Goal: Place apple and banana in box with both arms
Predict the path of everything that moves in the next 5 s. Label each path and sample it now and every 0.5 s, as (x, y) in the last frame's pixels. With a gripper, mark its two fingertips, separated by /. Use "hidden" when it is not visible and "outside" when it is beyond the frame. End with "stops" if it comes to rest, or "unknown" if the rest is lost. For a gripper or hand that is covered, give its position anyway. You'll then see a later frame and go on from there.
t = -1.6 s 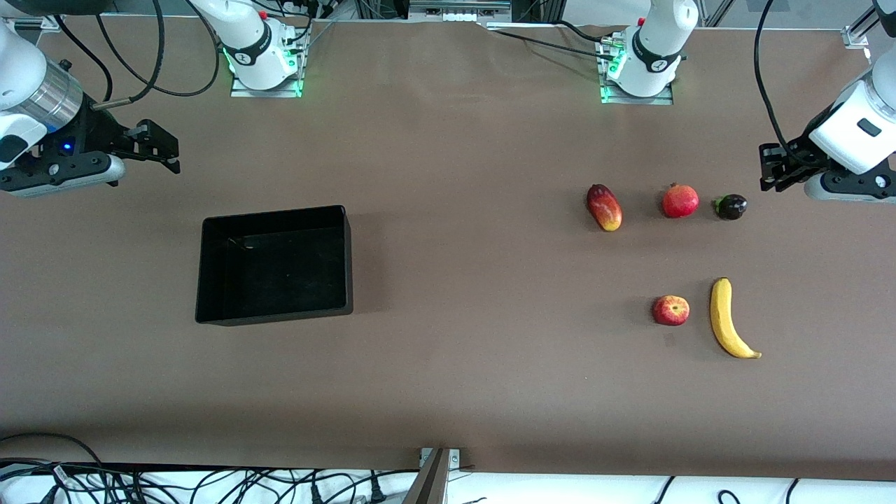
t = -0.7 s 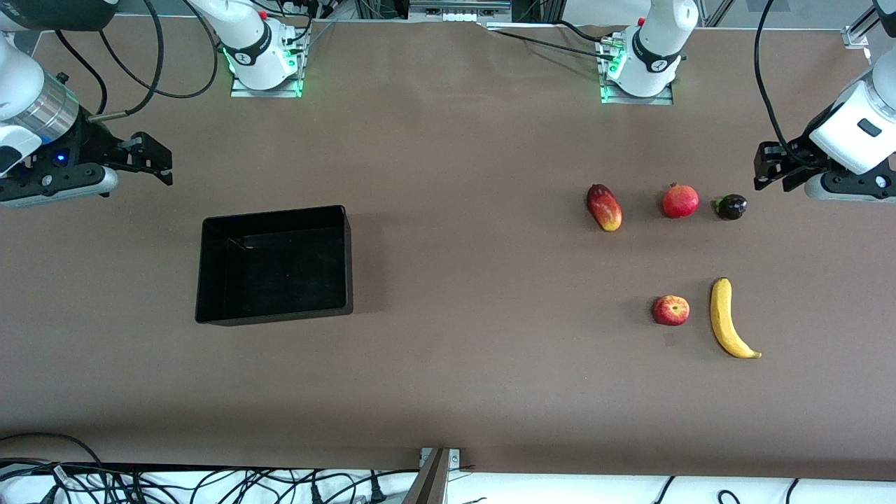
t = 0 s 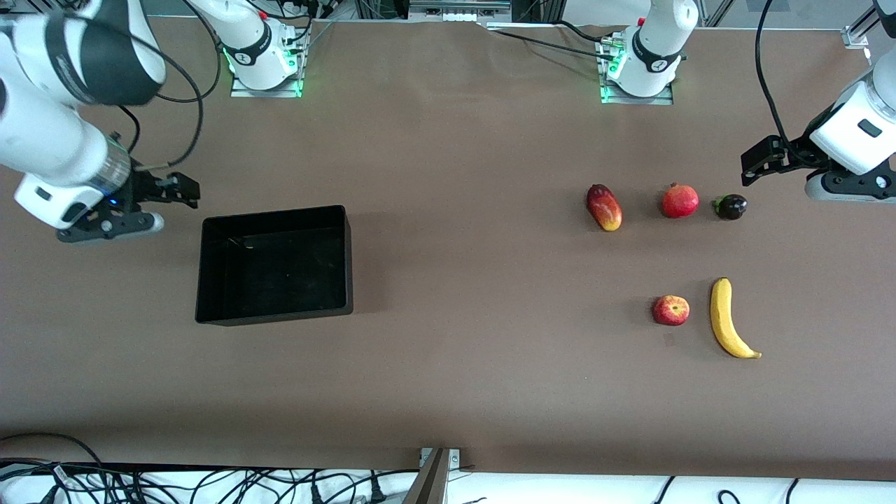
black box: (274, 265) (274, 265) (274, 265) (280, 266) (291, 270) (360, 255) (445, 244) (513, 244) stops
robot's left gripper: (745, 182)/(805, 185) (745, 182)/(805, 185) (745, 182)/(805, 185) (745, 182)/(804, 185) (744, 182)/(804, 185) (744, 182)/(803, 185) (743, 182)/(803, 185) (744, 183)/(803, 185) (745, 183)/(805, 185) (747, 184)/(806, 186) (715, 206)/(767, 209)
robot's right gripper: (142, 212)/(193, 205) (170, 245)/(214, 243) (186, 264)/(224, 263) (204, 263)/(222, 262) (214, 265)/(216, 265) (282, 259)/(284, 258) (381, 239)/(383, 239) (442, 230)/(444, 230) (449, 232)/(451, 232) (432, 244)/(457, 245) (318, 242)/(365, 246)

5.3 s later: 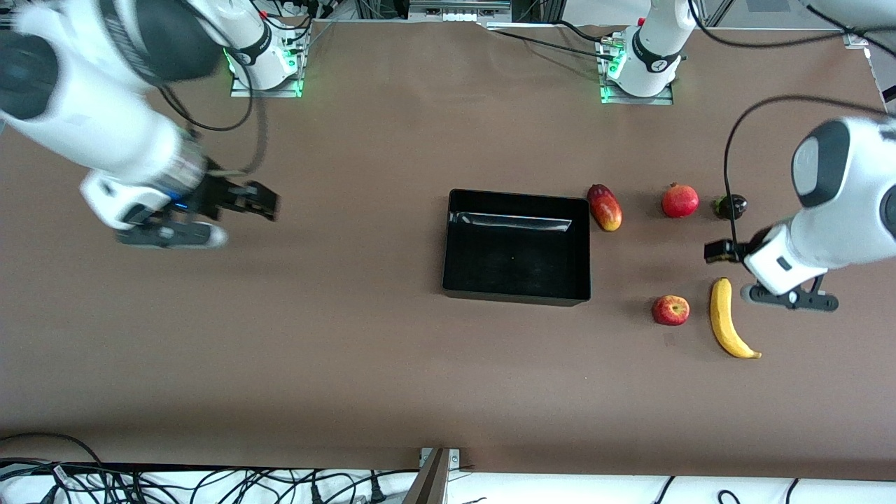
red-yellow apple: (671, 309) (671, 309) (670, 309) (668, 308) hidden hidden hidden hidden (543, 227) stops
robot's left gripper: (709, 261)/(757, 267) (680, 306)/(721, 313) (650, 310)/(687, 318) (652, 307)/(678, 315) (602, 281)/(632, 291) (540, 249)/(567, 256) (528, 235)/(554, 241) (524, 228)/(556, 235) (525, 235)/(563, 244) (652, 286)/(699, 285) (715, 333)/(758, 334)
robot's right gripper: (216, 214)/(268, 215) (120, 181)/(171, 181) (107, 182)/(162, 183) stops

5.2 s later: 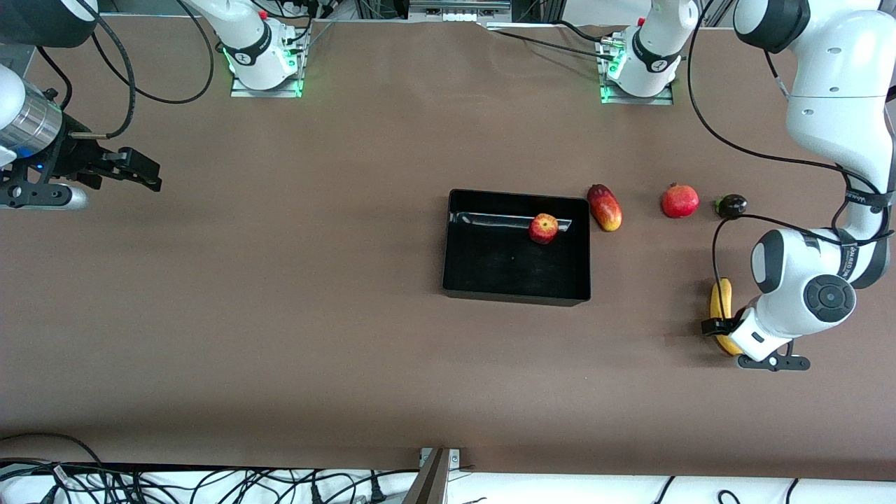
yellow banana: (728, 321) (727, 319) (687, 298) (659, 283) hidden (494, 245) (490, 249) stops
robot's left gripper: (709, 332)/(749, 332) (708, 323)/(729, 324) (694, 307)/(708, 309) (594, 264)/(608, 271) (493, 237)/(507, 241) (480, 230)/(494, 233) (475, 237)/(488, 240) (473, 243)/(488, 247) (488, 253)/(527, 260) (607, 216)/(661, 214) (701, 217)/(756, 215)

